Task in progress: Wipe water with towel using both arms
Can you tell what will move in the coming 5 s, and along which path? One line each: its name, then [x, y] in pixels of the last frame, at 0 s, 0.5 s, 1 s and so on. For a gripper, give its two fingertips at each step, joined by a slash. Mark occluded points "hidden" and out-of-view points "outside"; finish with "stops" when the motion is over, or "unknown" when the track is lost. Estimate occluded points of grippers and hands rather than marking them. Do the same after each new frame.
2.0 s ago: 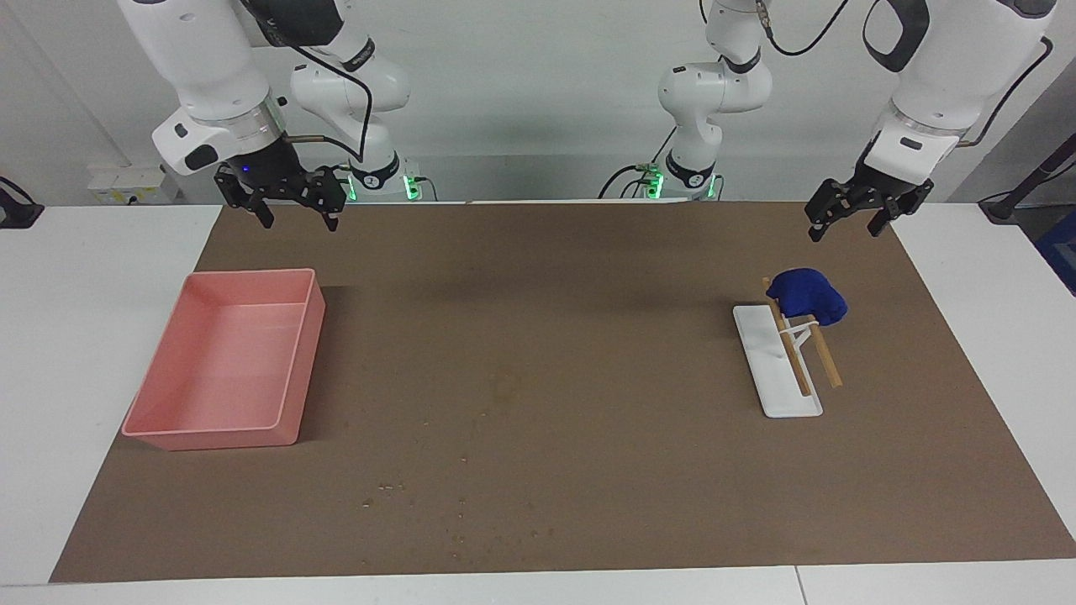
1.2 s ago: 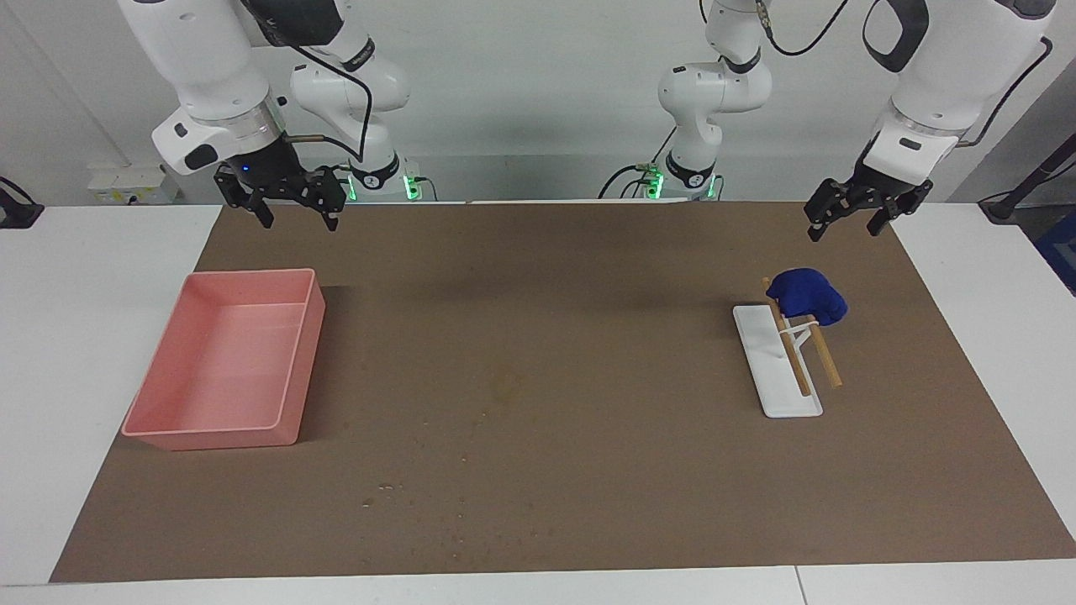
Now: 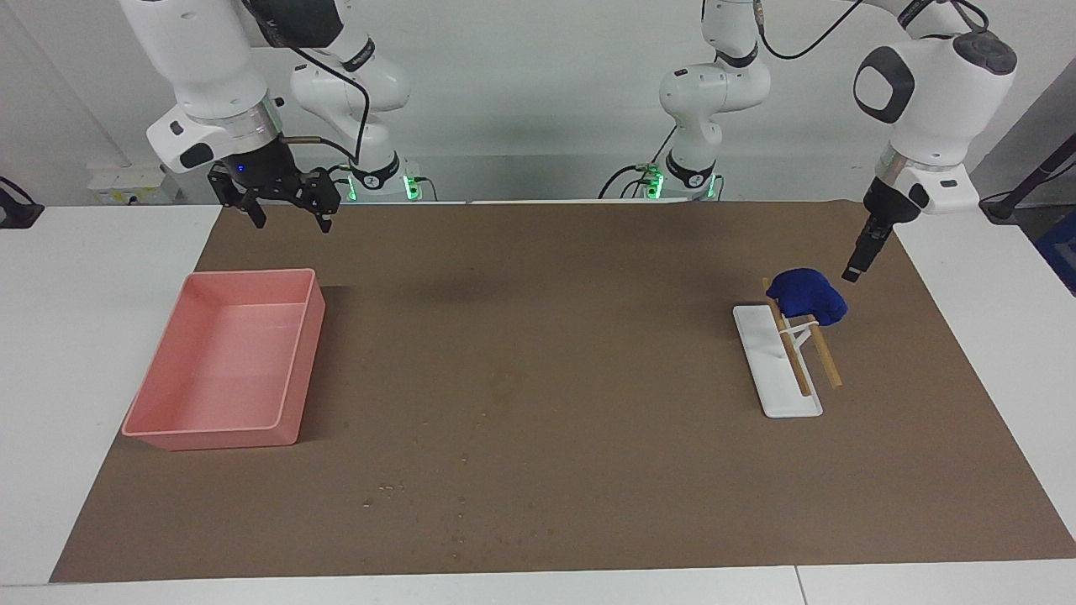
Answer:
blue towel: [807, 296] [807, 296] [807, 296] [804, 301] [781, 298] [714, 288] [614, 258] [546, 227] [520, 209] [521, 207] [462, 247]
left gripper: [261, 227]/[326, 232] [261, 227]/[326, 232] [262, 227]/[326, 232] [265, 227]/[328, 232] [296, 224]/[356, 234] [365, 212]/[415, 227] [452, 208]/[486, 226] [509, 211]/[532, 229] [513, 215]/[533, 229] [514, 218]/[526, 227] [455, 265]/[465, 270]
right gripper: [849, 281]/[859, 269] [852, 301]/[850, 283] [830, 312]/[820, 296] [820, 310]/[815, 300] [797, 305]/[792, 296] [738, 293]/[732, 285] [640, 260]/[632, 251] [570, 223]/[561, 213] [542, 197]/[532, 189] [548, 198]/[528, 182] [592, 226]/[566, 192]

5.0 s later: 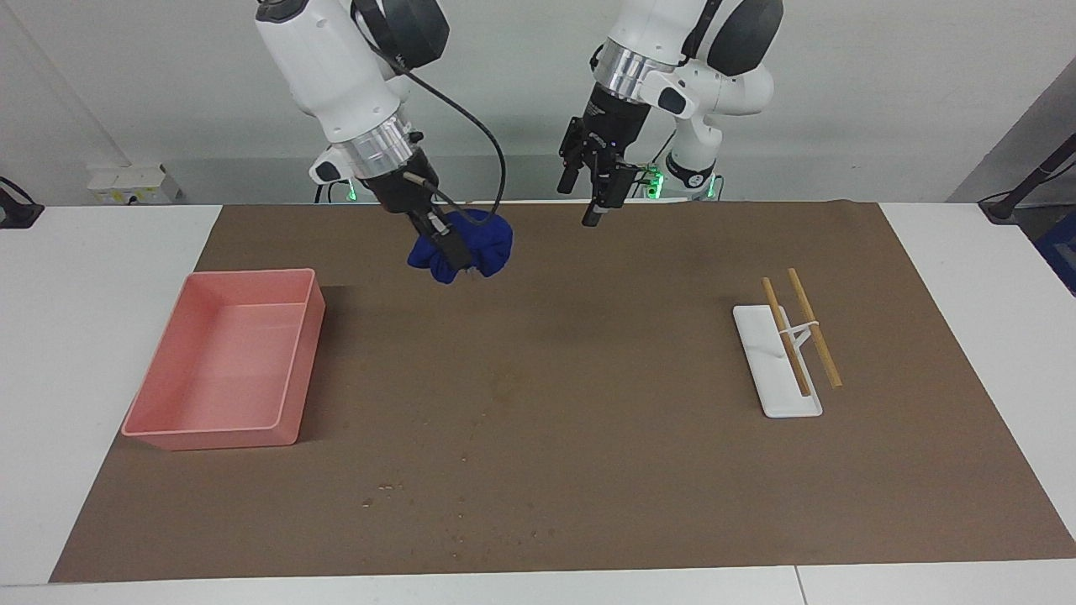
blue towel: [462, 244] [436, 358] [423, 470] [427, 508] [443, 498] [466, 464] [489, 406] [508, 352] [507, 313] [471, 286] [362, 283]
left gripper: [456, 262]/[466, 267] [426, 376]/[437, 379] [413, 489]/[424, 490] [421, 529]/[433, 528] [439, 518]/[451, 515] [464, 480]/[476, 475] [486, 422]/[498, 417] [506, 367]/[518, 362] [504, 325]/[518, 322] [473, 305]/[489, 306] [367, 304]/[384, 307]
right gripper: [590, 225]/[563, 192] [678, 251]/[657, 212] [751, 261]/[748, 226] [789, 263]/[814, 245] [795, 274]/[849, 259] [773, 279]/[831, 269] [767, 266]/[827, 262] [770, 262]/[830, 260] [807, 257]/[865, 253] [820, 252]/[877, 250] [835, 249]/[892, 249]

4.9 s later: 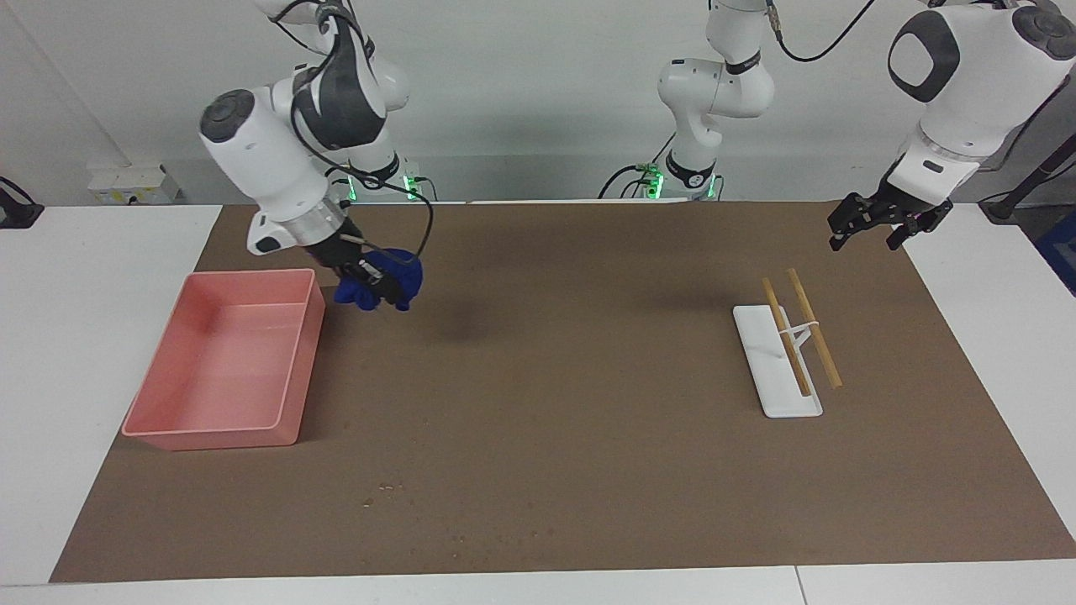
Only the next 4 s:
blue towel: [380, 279] [273, 303] [240, 321] [250, 332] stops
left gripper: [385, 301]/[402, 304] [279, 321]/[298, 324] [241, 334]/[259, 334] [221, 320]/[264, 321] [225, 276]/[286, 281] [250, 232]/[313, 241] [258, 219]/[322, 229] stops
right gripper: [836, 249]/[893, 249] [830, 250]/[888, 250] [826, 251]/[885, 251] [826, 252]/[884, 253] [821, 253]/[880, 254] [818, 253]/[877, 253] [800, 239]/[862, 240] [783, 226]/[847, 227] [788, 227]/[852, 227]

